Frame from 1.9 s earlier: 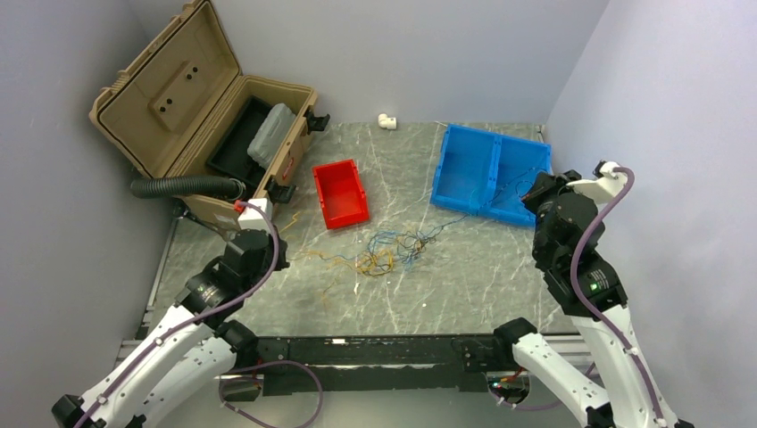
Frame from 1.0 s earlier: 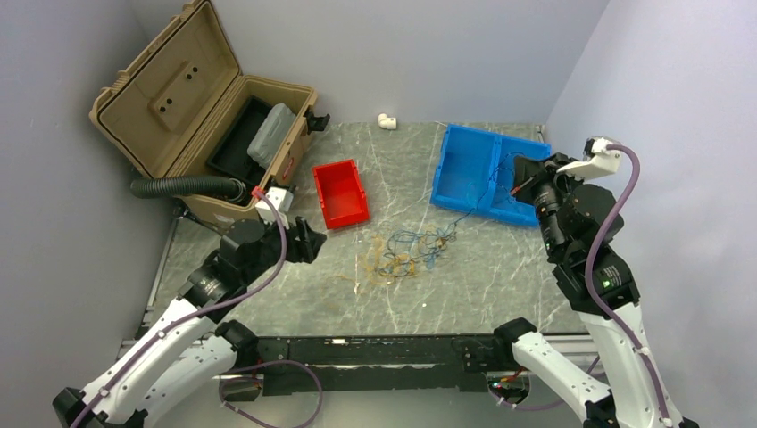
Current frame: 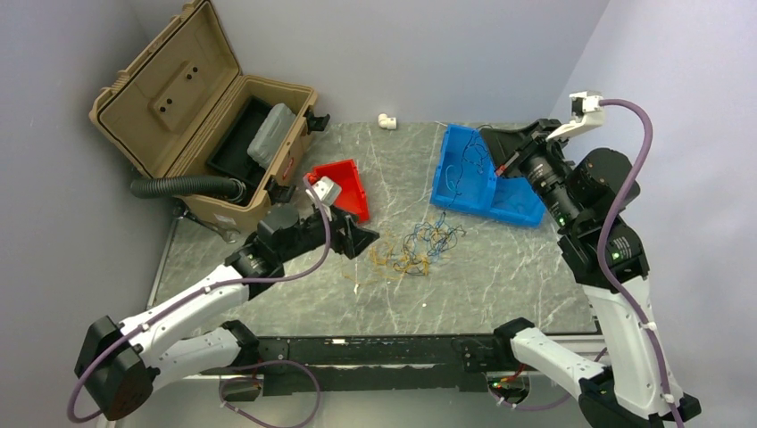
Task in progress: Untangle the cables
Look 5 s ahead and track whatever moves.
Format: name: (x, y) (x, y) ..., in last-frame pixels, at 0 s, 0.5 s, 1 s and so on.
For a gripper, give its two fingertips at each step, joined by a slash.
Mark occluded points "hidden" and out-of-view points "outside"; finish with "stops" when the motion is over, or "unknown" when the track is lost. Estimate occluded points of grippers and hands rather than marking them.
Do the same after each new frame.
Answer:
black cable: (420, 249) (420, 249) (421, 249) (438, 246) (410, 250) (367, 258) (345, 265) stops
black cable: (455, 197) (453, 195) (458, 188) (507, 151) (511, 173) (491, 197) (466, 197) (455, 212) (459, 248) (458, 245) (457, 242)
blue cable: (429, 239) (432, 238) (436, 235) (450, 234) (446, 244) (430, 251) (416, 252) (417, 257) stops
yellow cable: (393, 261) (394, 262) (398, 261) (436, 251) (418, 259) (384, 262) (367, 264) (371, 265) (371, 266) (366, 269) (362, 271)
robot's left gripper: (360, 218)/(378, 234) (412, 217)/(423, 233) (427, 229)/(437, 239) (428, 253)/(429, 254) (394, 260)/(394, 260) (313, 237)/(313, 237) (307, 242)/(307, 242) (313, 244)/(313, 244) (311, 239)/(311, 239) stops
robot's right gripper: (483, 128)/(484, 128) (474, 127)/(475, 127) (486, 118)/(487, 118) (565, 71)/(566, 71) (605, 90)/(605, 91) (550, 139)/(551, 139) (499, 148)/(500, 148) (479, 157)/(480, 157) (418, 221)/(444, 217) (366, 259)/(385, 242) (346, 263)/(361, 242)

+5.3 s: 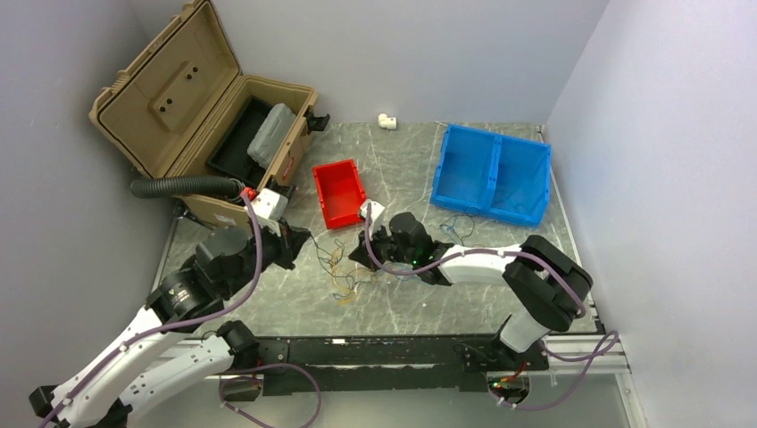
black cable: (341, 264) (317, 261) (309, 259) (319, 259) (341, 257) (348, 258) (349, 258) (350, 262) (351, 268) (346, 263) (332, 240)
blue cable: (416, 258) (411, 265) (407, 263) (403, 266) (405, 266) (408, 265) (408, 265) (408, 265) (408, 266) (412, 257) (414, 252)
yellow cable: (358, 273) (344, 265) (339, 264) (337, 267) (347, 272) (353, 272) (354, 272) (354, 274) (354, 277) (351, 275) (354, 265)
robot's left gripper: (309, 231)/(309, 231) (263, 219)/(263, 219) (252, 221)/(252, 221) (288, 219)/(288, 219) (328, 226)/(328, 226) (340, 227)/(340, 227) (342, 227)/(342, 227) (344, 228)/(344, 228) (346, 229)/(346, 229) (343, 224)/(343, 224) (315, 195)/(315, 195)
robot's right gripper: (349, 256)/(350, 256) (402, 246)/(402, 246) (435, 247)/(435, 247) (402, 255)/(427, 246) (375, 265)/(392, 247) (357, 271)/(369, 250) (353, 275)/(363, 252) (353, 266)/(364, 241) (339, 259)/(352, 236) (334, 262)/(346, 250) (358, 269)/(369, 265)

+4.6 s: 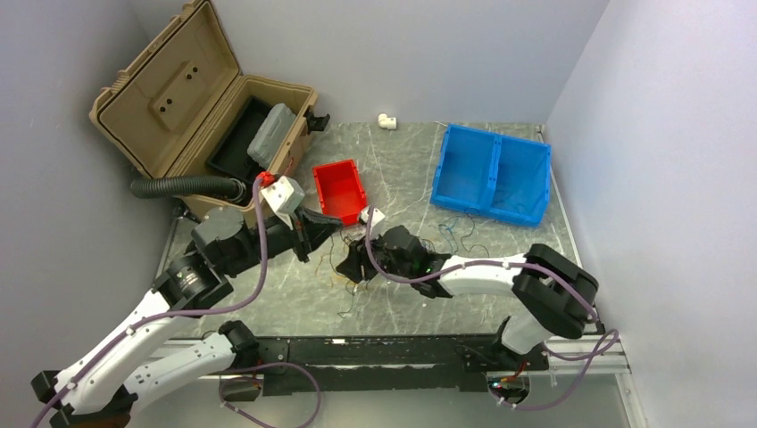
black cable: (344, 260) (327, 232) (331, 229) (324, 233) (318, 238) (324, 249) (336, 245) (346, 245) (357, 241) (375, 214) (393, 188)
blue cable: (414, 254) (414, 251) (420, 251) (426, 253) (430, 256) (428, 259) (426, 260) (424, 262) (423, 263) (427, 260) (430, 257)
yellow cable: (350, 274) (355, 261) (371, 254) (383, 256) (393, 260) (393, 274) (392, 279) (393, 278) (394, 276) (395, 271) (397, 267)
robot's left gripper: (342, 222)/(342, 222) (305, 190)/(305, 190) (296, 186)/(296, 186) (247, 179)/(247, 179) (244, 182)/(244, 182) (289, 190)/(289, 190) (316, 197)/(316, 197) (336, 205)/(336, 205) (346, 208)/(346, 208) (347, 207)/(348, 209) (306, 191)/(337, 215)
robot's right gripper: (336, 268)/(347, 259) (365, 266)/(377, 263) (391, 250)/(398, 249) (426, 254)/(431, 254) (420, 251)/(445, 252) (396, 258)/(424, 246) (368, 254)/(391, 233) (341, 254)/(358, 223) (335, 262)/(345, 226) (335, 240)/(336, 240) (356, 204)/(357, 203)

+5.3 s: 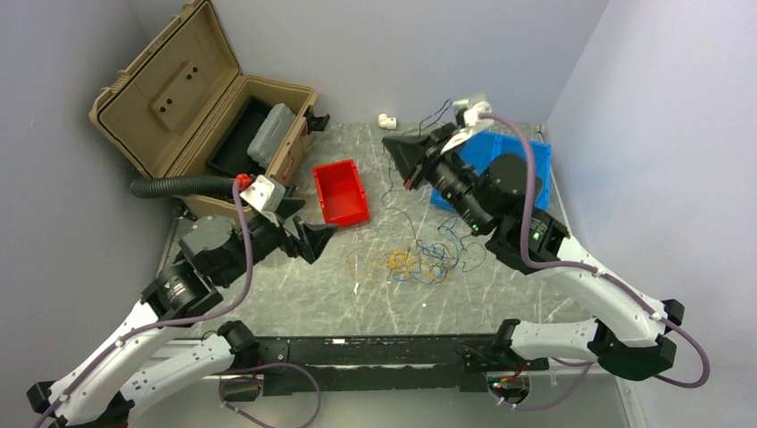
black cable: (406, 169) (409, 149) (419, 137) (465, 110) (475, 120) (478, 135) (477, 153) (470, 170) (467, 166) (466, 166) (463, 180)
black cable: (461, 247) (461, 247) (461, 247) (461, 247) (454, 248) (445, 249) stops
blue cable: (433, 255) (433, 255) (433, 255) (433, 255) (421, 258) (407, 261) (399, 262) stops
yellow cable: (397, 264) (398, 262) (400, 262) (399, 269) (388, 274) (376, 278) (368, 280) stops
robot's left gripper: (307, 202)/(337, 224) (348, 208)/(372, 232) (393, 238)/(409, 252) (395, 278)/(396, 279) (375, 272)/(376, 272) (353, 270)/(354, 270) (346, 274)/(347, 275) stops
robot's right gripper: (385, 137)/(386, 136) (396, 84)/(397, 84) (417, 69)/(418, 69) (470, 45)/(471, 45) (534, 43)/(535, 43) (504, 69)/(505, 69) (492, 93)/(493, 93) (475, 130)/(475, 130) (461, 118)/(461, 118) (468, 119)/(468, 119) (461, 151)/(471, 154)

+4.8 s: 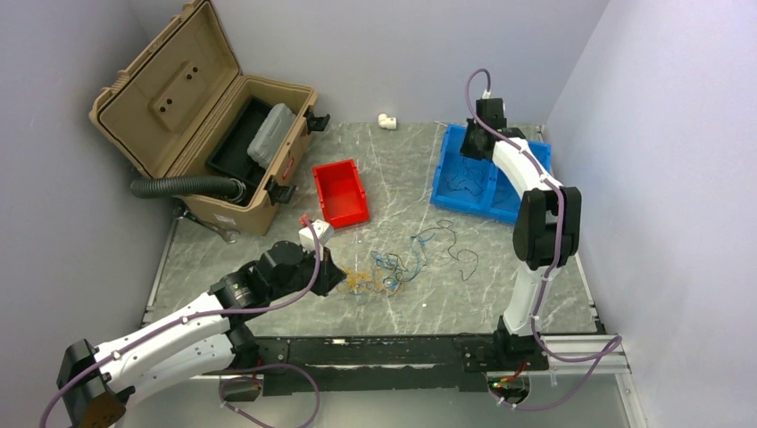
black cable: (464, 180) (463, 180) (464, 175) (468, 164) (468, 164) (468, 164) (468, 164) (468, 164) (464, 172) (458, 179) (460, 181)
blue cable: (399, 262) (398, 262) (396, 264) (391, 267) (383, 273) stops
yellow cable: (365, 280) (365, 281) (363, 281) (359, 283) (354, 290) stops
robot's left gripper: (345, 274)/(345, 274) (344, 273)/(345, 273) (343, 269)/(344, 270) (339, 266)/(340, 267) (327, 257)/(348, 269) (324, 254)/(350, 270) (323, 254)/(349, 270) (324, 255)/(349, 270) (328, 254)/(353, 269) (344, 225)/(371, 242) (360, 223)/(386, 240)
robot's right gripper: (465, 153)/(465, 153) (461, 140)/(478, 146) (413, 191)/(434, 191) (419, 230)/(449, 231) (434, 229)/(468, 235) (431, 232)/(464, 235) (439, 231)/(455, 233) (442, 218)/(443, 218) (434, 176)/(434, 176) (445, 109)/(445, 109) (430, 128)/(469, 129)

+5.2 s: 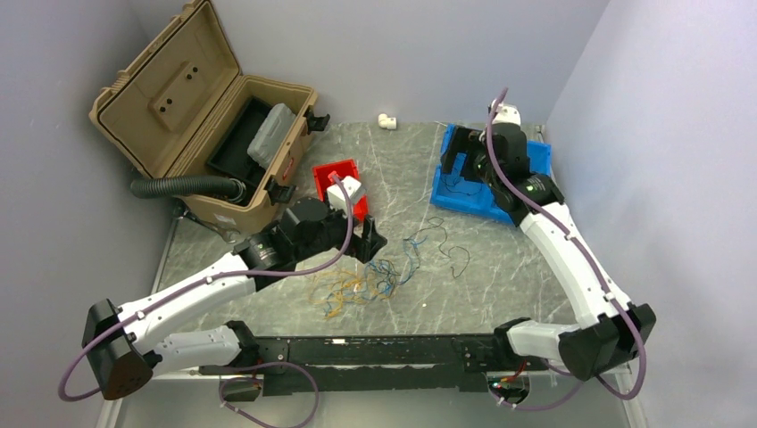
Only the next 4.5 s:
black cable: (434, 248) (434, 249) (434, 250) (426, 251) (417, 251) (414, 246) (417, 238) (423, 224) (428, 208) (429, 206)
blue cable: (381, 274) (381, 274) (381, 274) (382, 274) (383, 273) (385, 270) (390, 262) (394, 252) (400, 245) (409, 242)
yellow cable: (350, 292) (350, 292) (350, 292) (350, 292) (350, 292) (351, 292) (352, 290) (356, 284) (369, 270) (382, 265)
robot's left gripper: (360, 222)/(386, 240) (354, 228)/(380, 246) (350, 234)/(375, 251) (349, 233)/(375, 251) (349, 233)/(375, 251) (350, 234)/(375, 252) (350, 234)/(375, 252) (349, 233)/(375, 251) (354, 216)/(380, 235) (377, 200)/(400, 221)
robot's right gripper: (442, 158)/(478, 164) (436, 198)/(470, 204) (431, 214)/(463, 218) (424, 224)/(451, 226) (437, 221)/(437, 221) (438, 200)/(438, 200) (440, 175)/(441, 175) (443, 161)/(444, 161) (445, 130)/(445, 130) (440, 129)/(441, 128)

